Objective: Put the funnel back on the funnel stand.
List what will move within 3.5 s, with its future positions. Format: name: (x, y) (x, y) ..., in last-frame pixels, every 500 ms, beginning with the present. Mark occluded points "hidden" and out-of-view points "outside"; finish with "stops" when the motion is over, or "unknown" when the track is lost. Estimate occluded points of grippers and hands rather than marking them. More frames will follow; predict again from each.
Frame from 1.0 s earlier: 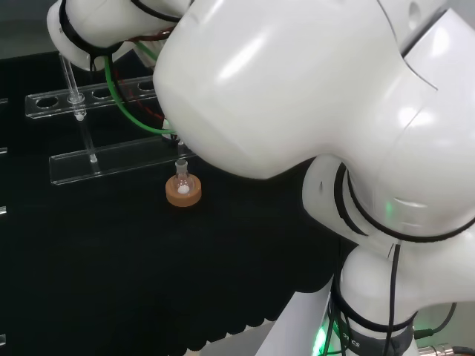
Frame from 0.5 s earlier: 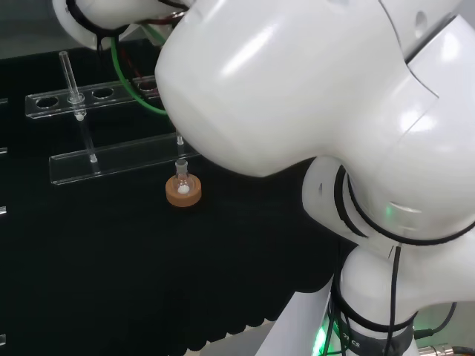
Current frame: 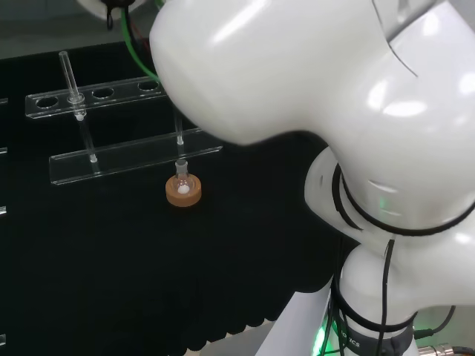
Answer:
robot's hand: (198, 82) (202, 56) (200, 44) (187, 50) (190, 54) (193, 64) (188, 63) (180, 53)

